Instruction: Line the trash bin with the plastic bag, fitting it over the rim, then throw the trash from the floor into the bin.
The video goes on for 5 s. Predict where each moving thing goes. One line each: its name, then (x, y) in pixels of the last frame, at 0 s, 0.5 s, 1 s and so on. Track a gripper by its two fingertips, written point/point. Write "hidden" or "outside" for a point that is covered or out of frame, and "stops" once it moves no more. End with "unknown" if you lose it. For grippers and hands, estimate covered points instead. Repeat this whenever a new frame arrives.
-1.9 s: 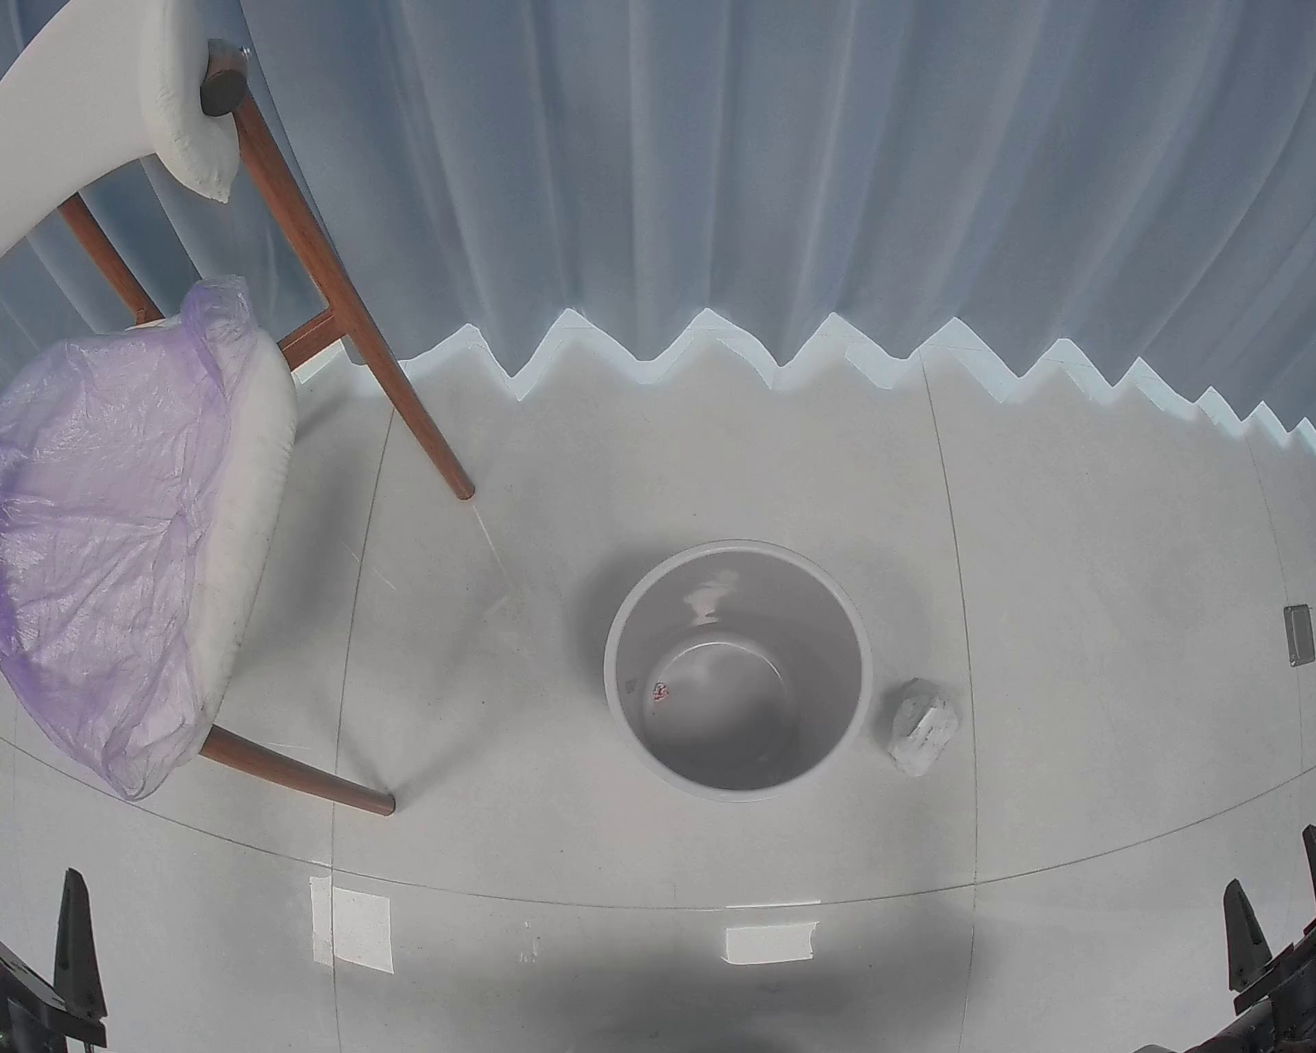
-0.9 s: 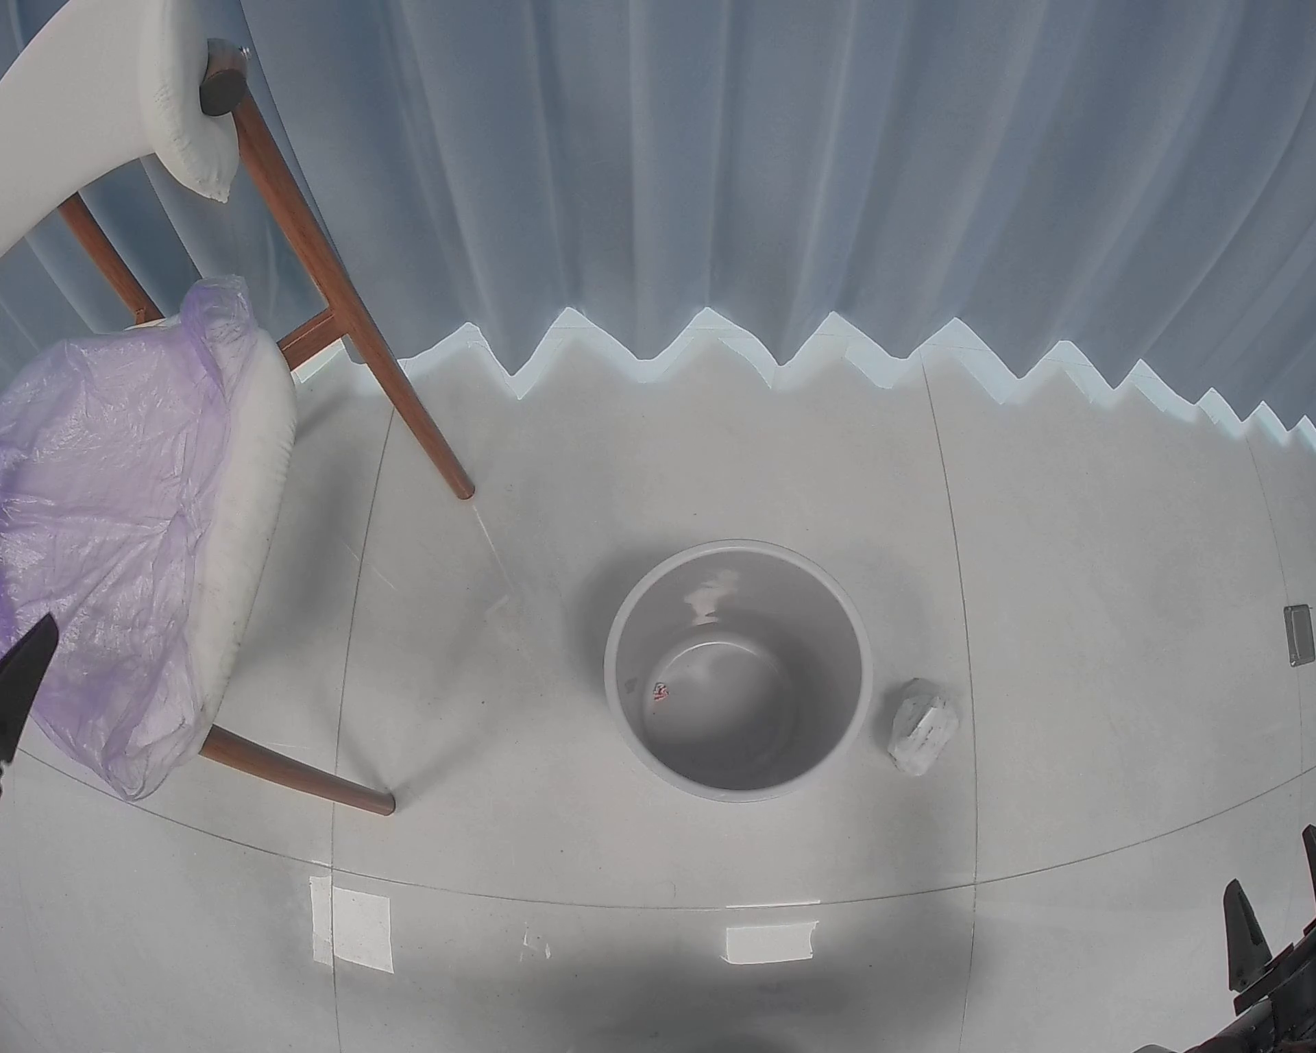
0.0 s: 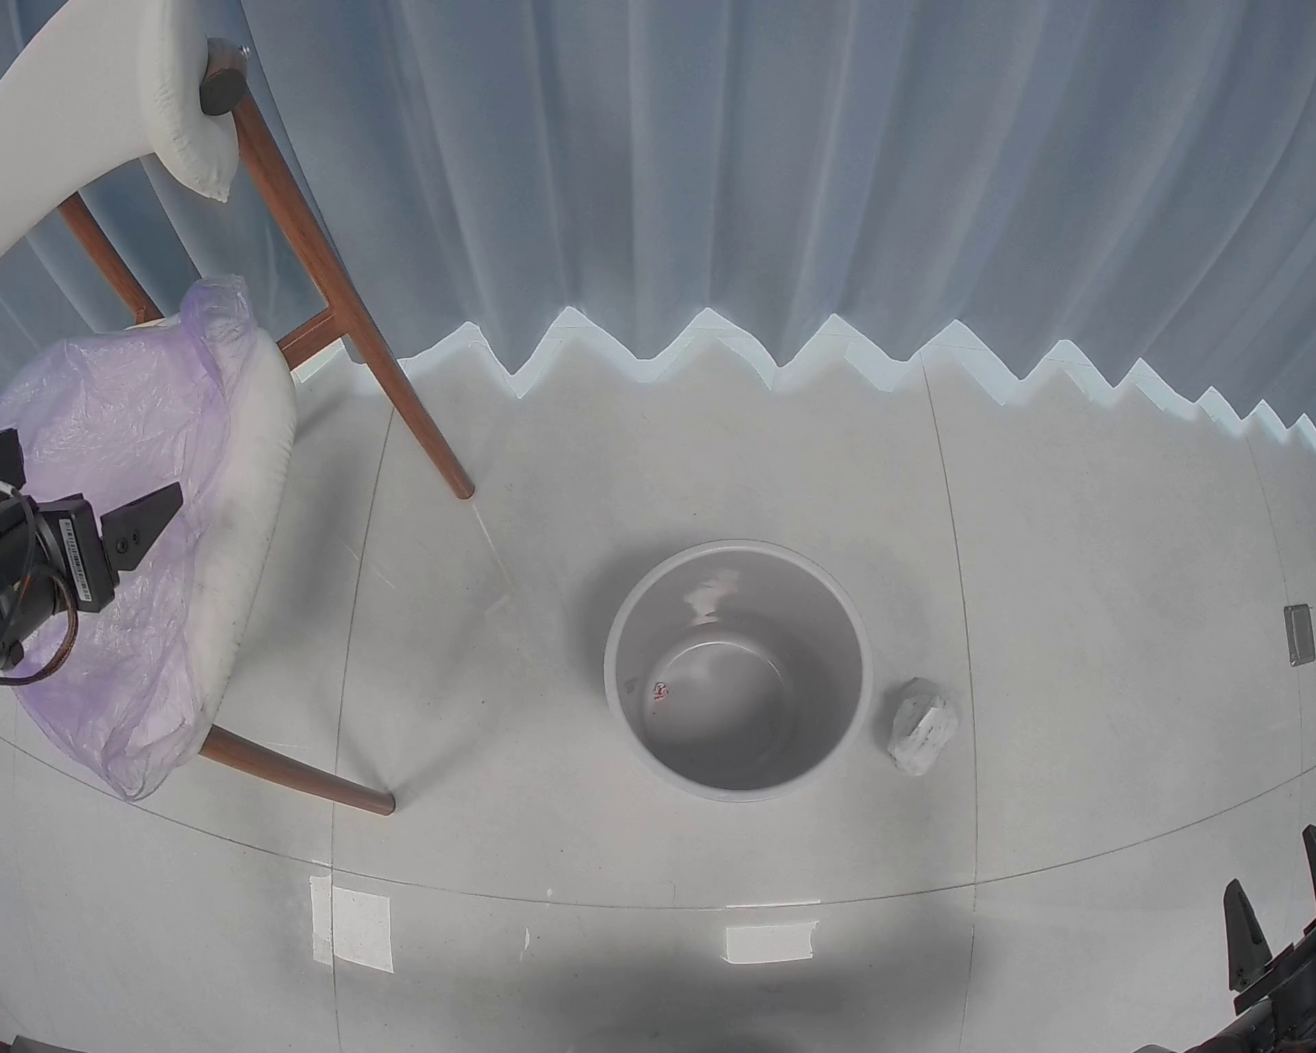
purple plastic bag: (107, 531) (107, 531) (107, 531) (110, 528) (121, 524) (174, 519) (300, 535) (470, 578) (691, 631) (855, 681) (801, 642)
robot's left gripper: (84, 500)/(177, 494) (121, 483)/(211, 474) (150, 498)/(239, 492) (194, 508)/(198, 507) (148, 433)/(152, 432) (184, 398)/(188, 398) (295, 389)/(297, 389) (410, 232)/(407, 224) (849, 336)/(859, 331) (812, 417)/(818, 418) (720, 497)/(722, 498)

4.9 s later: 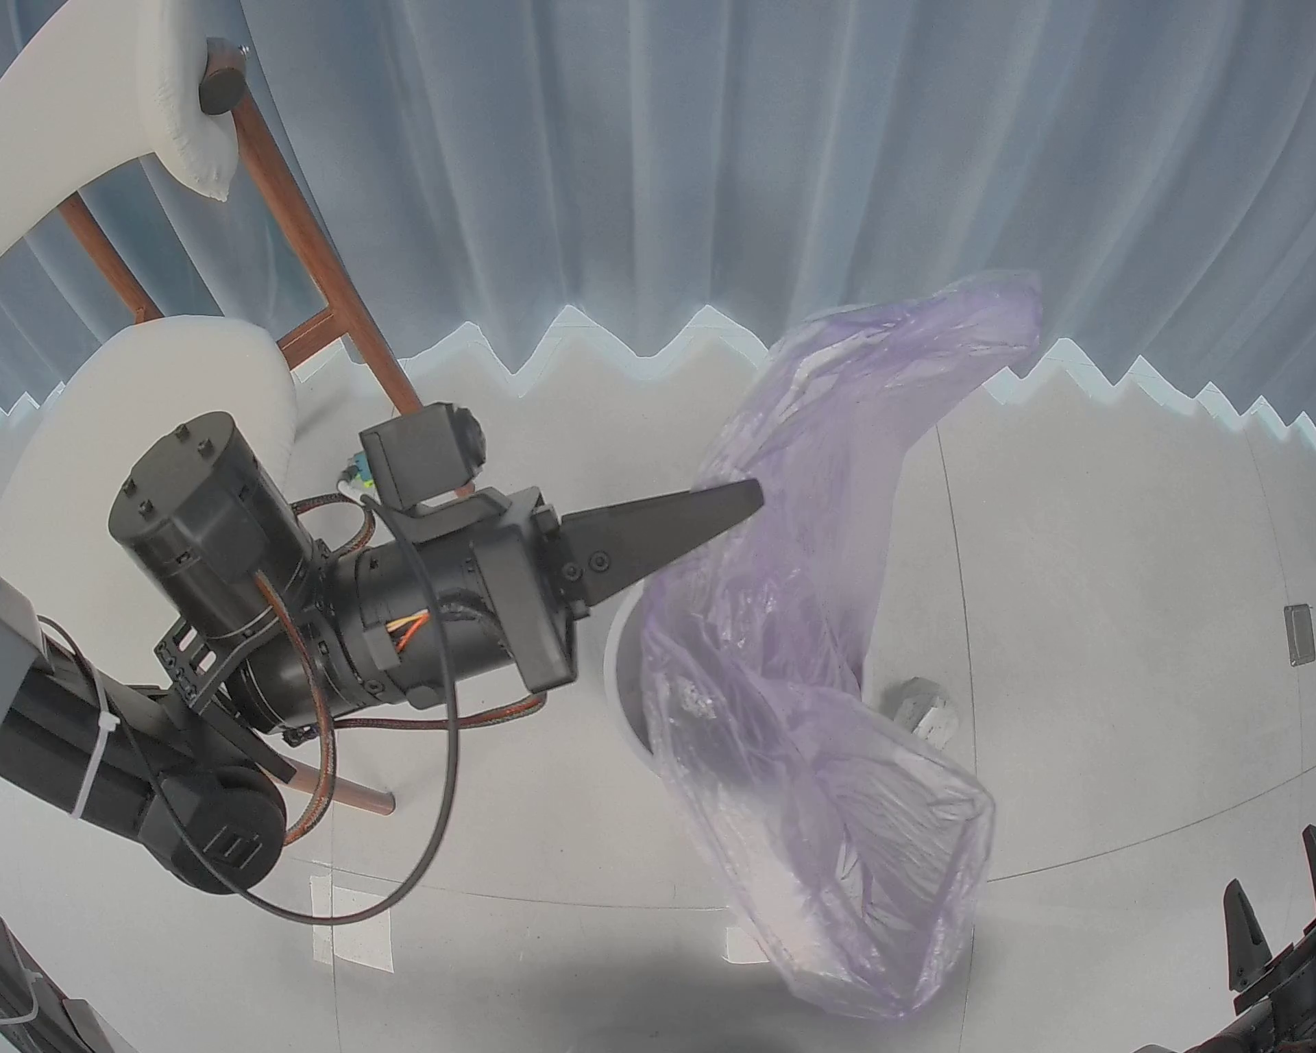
purple plastic bag: (818, 648) (732, 617) (693, 613) (724, 621) (744, 612) (723, 607) (670, 617) (626, 641) (608, 664) (608, 673) (600, 673)
robot's left gripper: (747, 495)/(750, 496) (653, 486)/(656, 487) (636, 501)/(639, 503) (648, 501)/(652, 503) (702, 488)/(706, 489) (702, 489)/(705, 490) (693, 507)/(696, 508) (653, 623)/(657, 624) (592, 610)/(598, 612) (573, 591)/(578, 593) (568, 567)/(574, 569)
robot's right gripper: (1234, 886)/(1305, 836) (1234, 886)/(1305, 836) (1234, 886)/(1306, 836) (1234, 886)/(1306, 836) (1234, 886)/(1306, 836) (1234, 886)/(1305, 836) (1234, 886)/(1305, 836) (1234, 886)/(1305, 836) (1230, 891)/(1303, 836) outside (1136, 638)/(1165, 654)

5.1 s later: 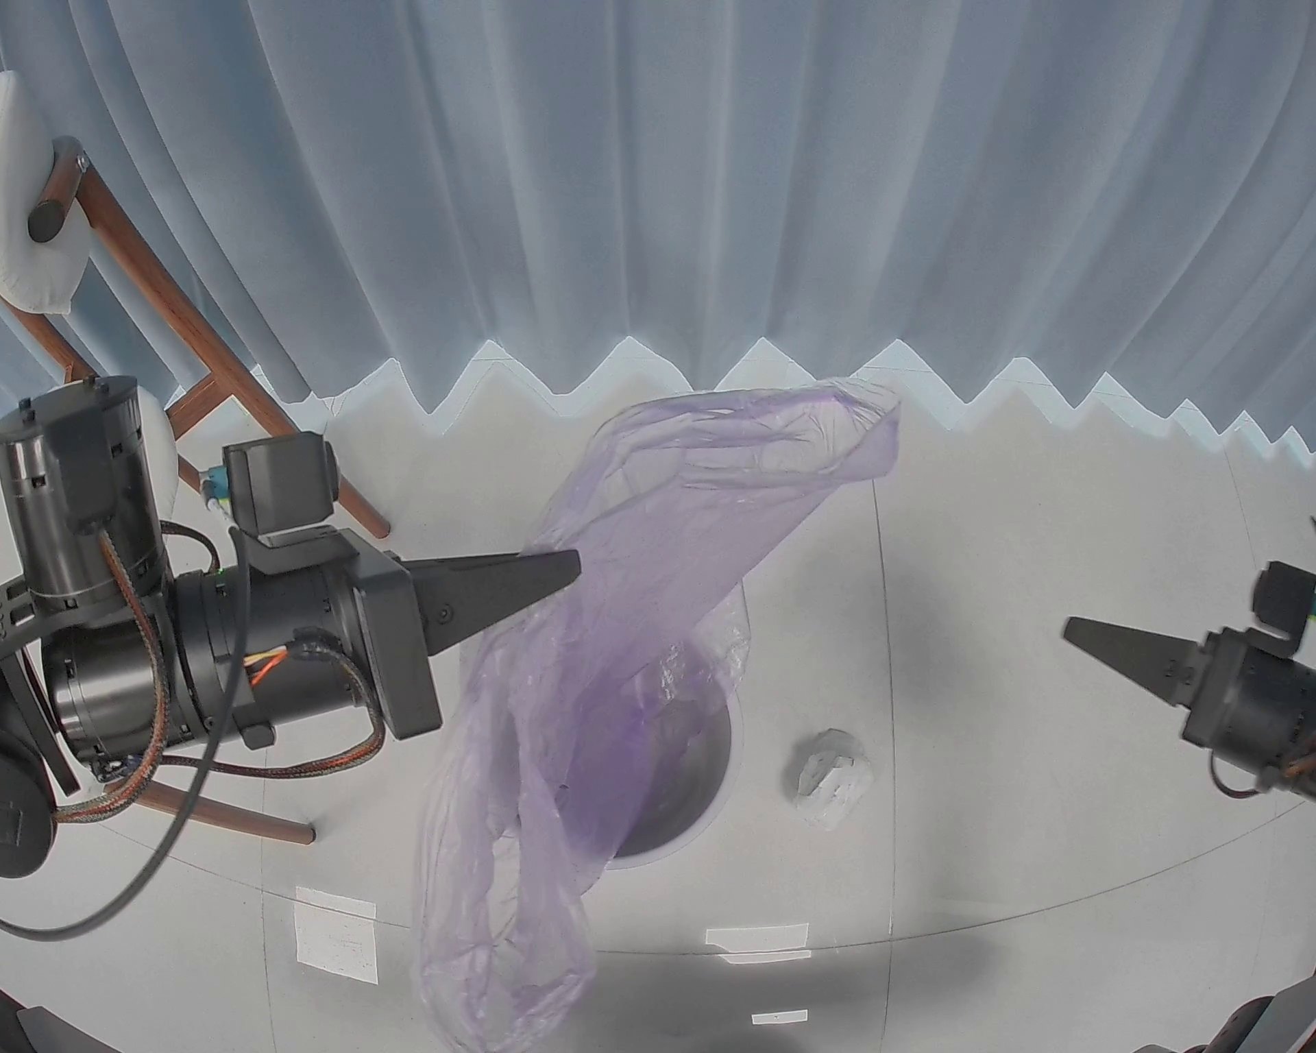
purple plastic bag: (598, 673) (650, 686) (658, 705) (617, 726) (604, 733) (601, 737) (599, 740) (601, 740) (603, 740) (606, 740) (615, 740)
robot's left gripper: (567, 564)/(573, 566) (569, 557)/(575, 559) (574, 569)/(580, 571) (565, 574)/(570, 576) (574, 604)/(579, 606) (569, 650)/(574, 652) (572, 652)/(577, 655) (592, 700)/(597, 704) (603, 708)/(608, 712) (611, 728)/(616, 733) (553, 672)/(648, 756)
robot's right gripper: (1067, 633)/(1106, 652) (749, 665)/(817, 679) (598, 737)/(604, 737) (575, 727)/(581, 727) (649, 773)/(655, 772) (762, 693)/(807, 696) (746, 652)/(834, 680) (770, 561)/(847, 611) (746, 585)/(822, 629) (761, 620)/(766, 623) (785, 616)/(790, 617)

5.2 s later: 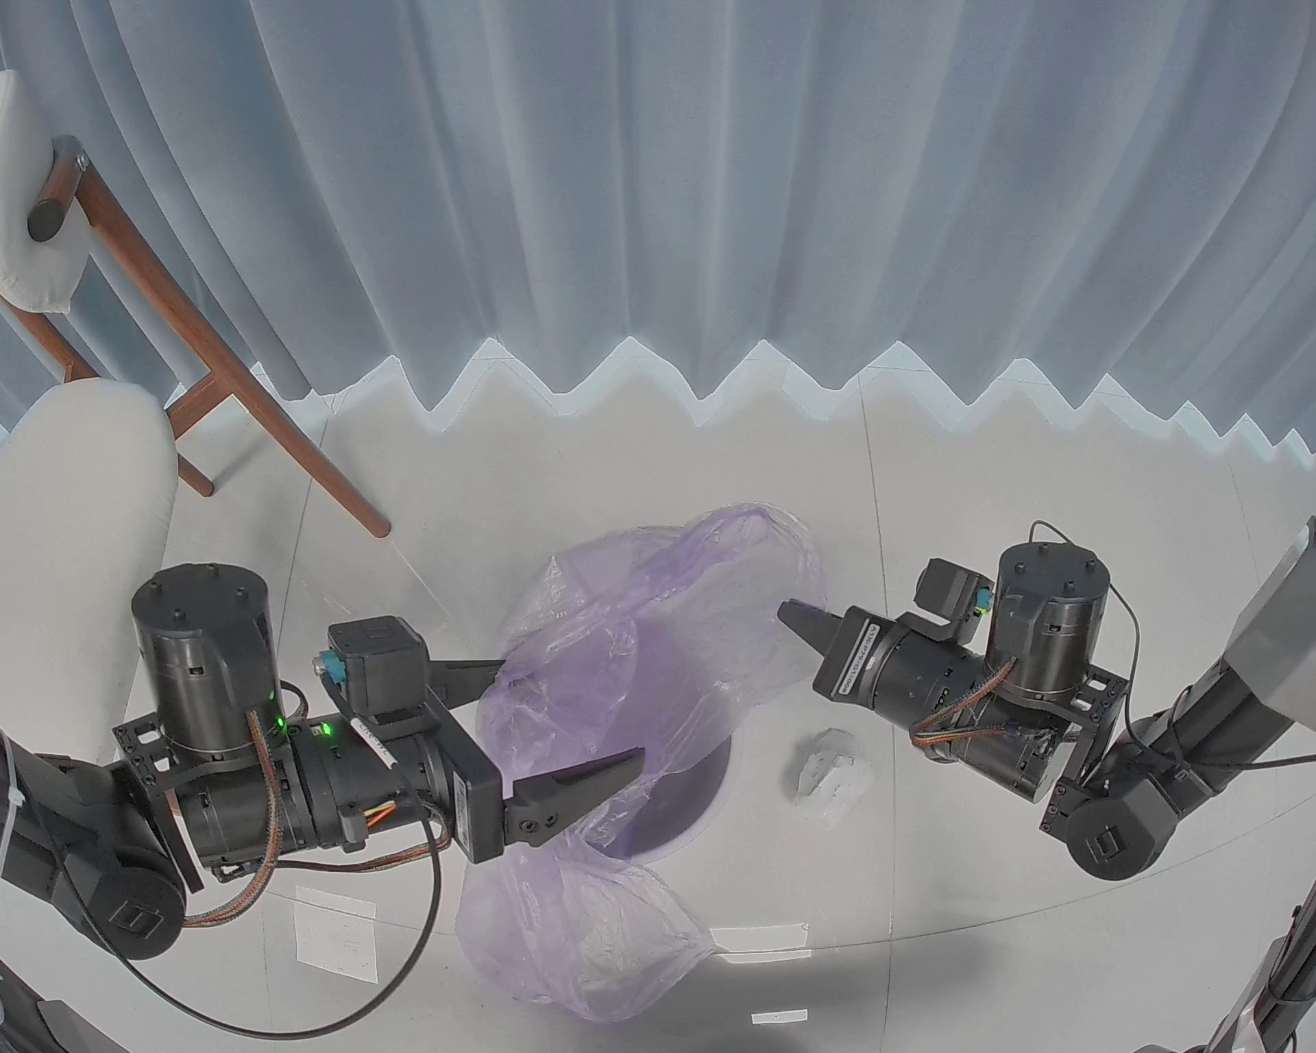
purple plastic bag: (621, 740) (630, 754) (631, 729) (631, 694) (631, 659) (623, 657) (621, 665) stops
robot's left gripper: (534, 671)/(636, 758) (506, 654)/(587, 709) (476, 617)/(481, 619) (472, 539)/(476, 540) (472, 531)/(476, 531) (476, 546)/(480, 545) (480, 573)/(484, 573) (468, 581)/(471, 580) (417, 580)/(482, 570) (413, 549)/(473, 525) (477, 588)/(558, 555)
robot's right gripper: (787, 615)/(792, 616) (797, 610)/(802, 611) (834, 590)/(838, 591) (872, 544)/(877, 545) (836, 529)/(840, 529) (815, 573)/(819, 573) (803, 611)/(807, 611) (804, 624)/(808, 624) (784, 626)/(847, 636) (800, 639)/(849, 648) (798, 623)/(847, 631)

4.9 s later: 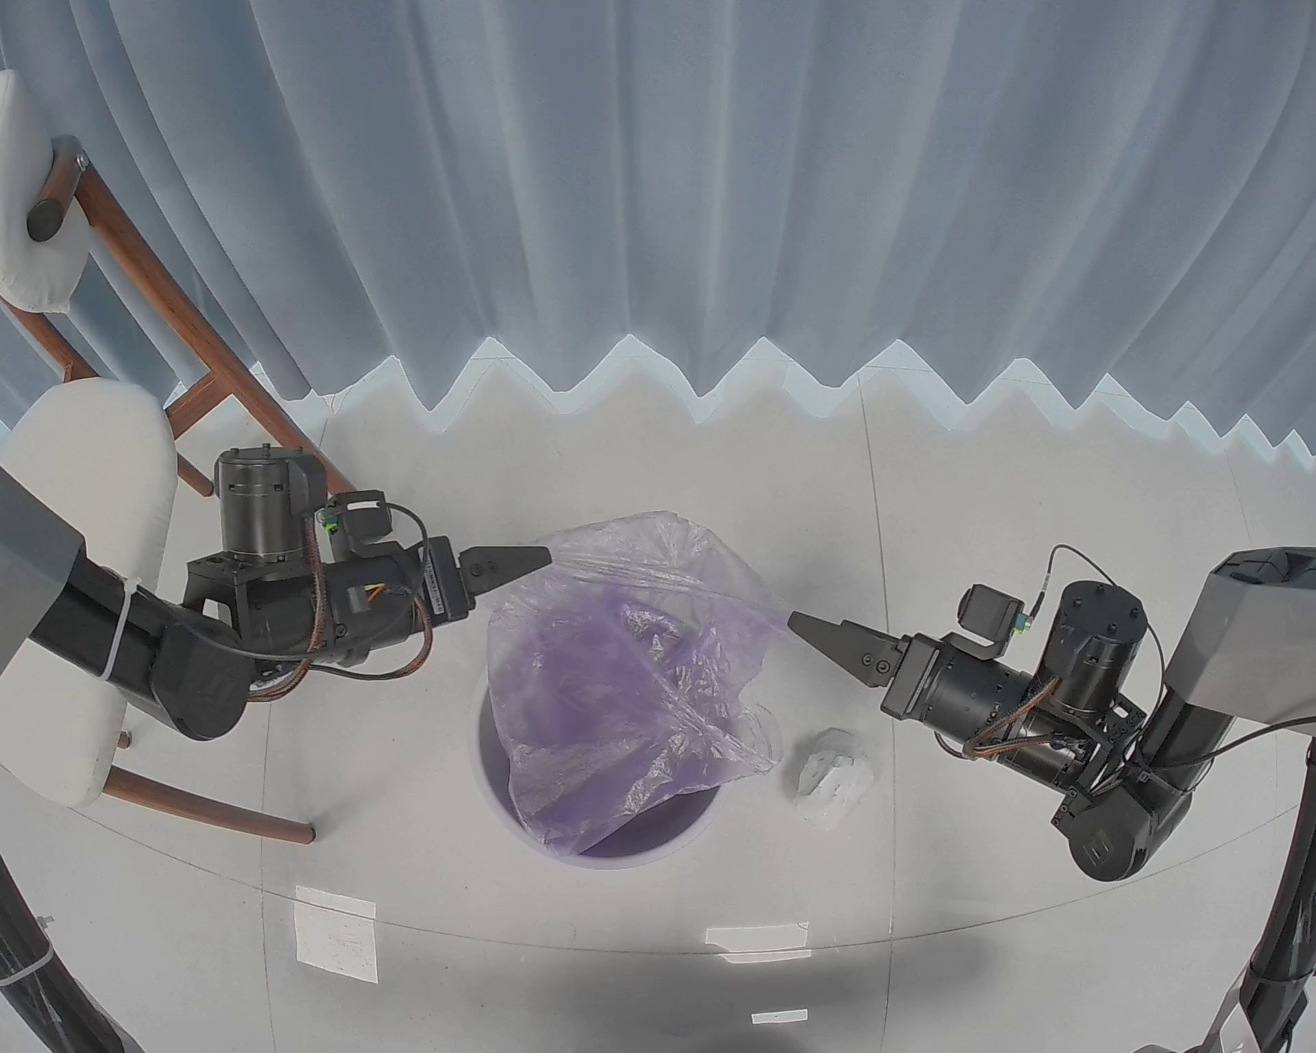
purple plastic bag: (625, 670) (625, 670) (625, 670) (625, 670) (623, 671) (614, 673) (600, 677) (581, 686) (574, 690) (567, 694) (589, 728)
robot's left gripper: (471, 588)/(545, 559) (509, 584)/(603, 542) (511, 550)/(626, 519) (542, 617)/(655, 602) (579, 661)/(585, 660) (490, 767)/(496, 767) (458, 753)/(464, 753) (396, 766)/(401, 767) (383, 768)/(388, 769) (367, 764)/(373, 764) (344, 827)/(349, 829)
robot's right gripper: (797, 626)/(846, 634) (804, 612)/(860, 612) (808, 595)/(872, 591) (807, 595)/(871, 590) (805, 595)/(869, 590) (773, 640)/(842, 630) (747, 681)/(834, 688) (683, 586)/(788, 611) (640, 639)/(749, 654) (663, 713)/(689, 714) (711, 838)/(718, 838)

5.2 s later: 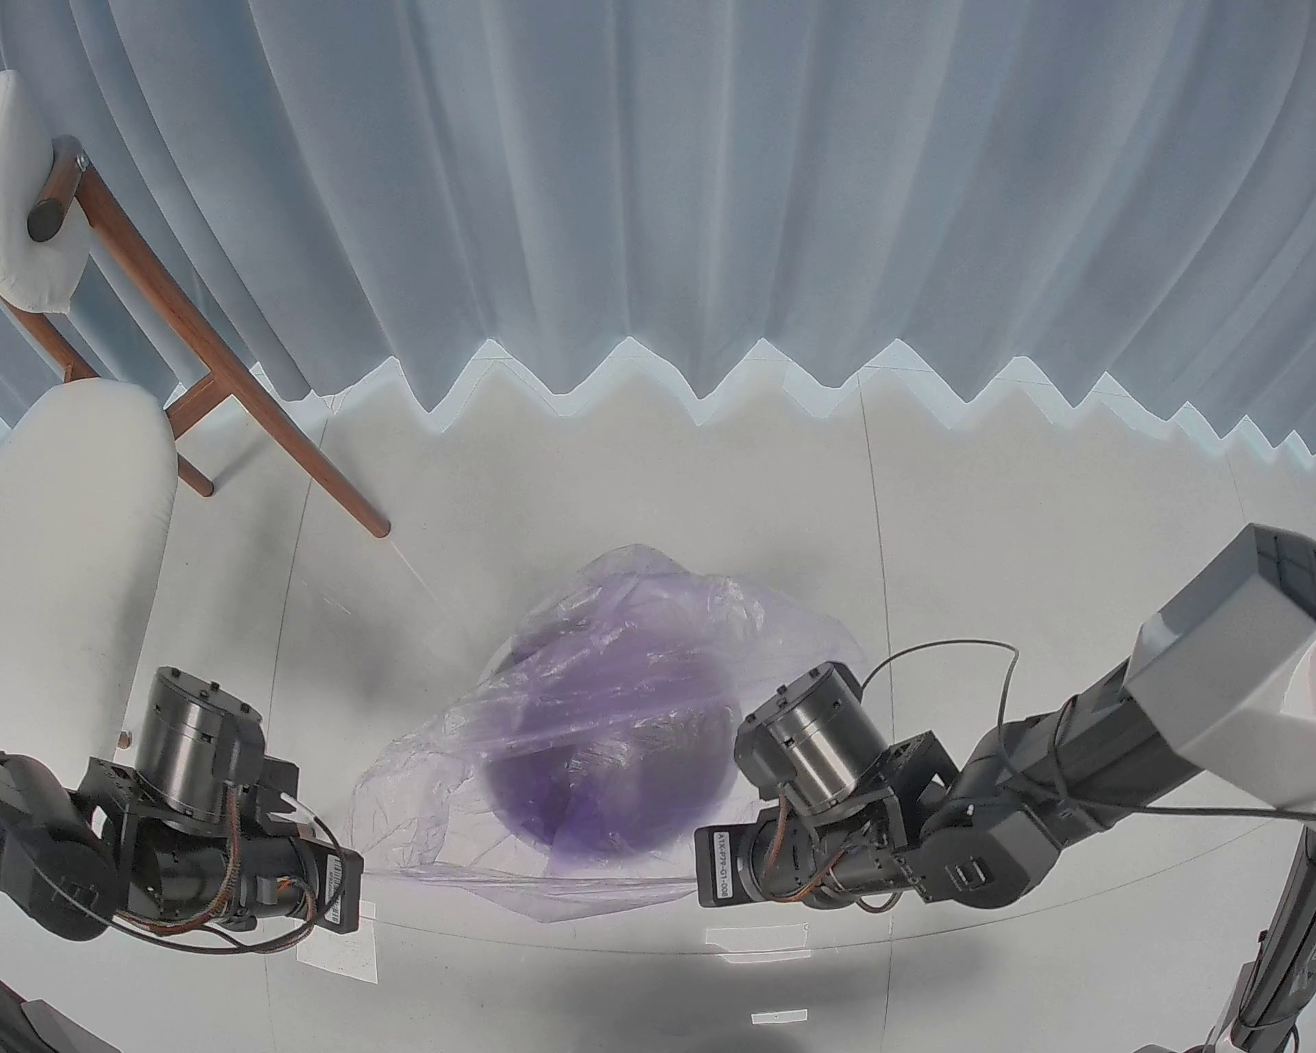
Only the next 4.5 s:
purple plastic bag: (600, 744) (613, 749) (617, 751) (620, 749) (619, 751) (617, 751) (615, 749) (612, 749) (596, 739) (591, 720)
robot's left gripper: (355, 863)/(361, 865) (381, 876)/(386, 877) (407, 860)/(412, 861) (414, 886)/(419, 888) (374, 863)/(435, 877) (329, 818)/(430, 844) (332, 757)/(432, 775) (317, 746)/(418, 761) (310, 736)/(409, 748) (304, 722)/(402, 731)
robot's right gripper: (706, 870)/(712, 870) (698, 899)/(705, 899) (706, 897)/(712, 896) (718, 870)/(724, 870) (698, 881)/(778, 869) (674, 908)/(781, 884) (650, 841)/(759, 823) (618, 776)/(723, 767) (635, 680)/(735, 677) (579, 560)/(674, 562)

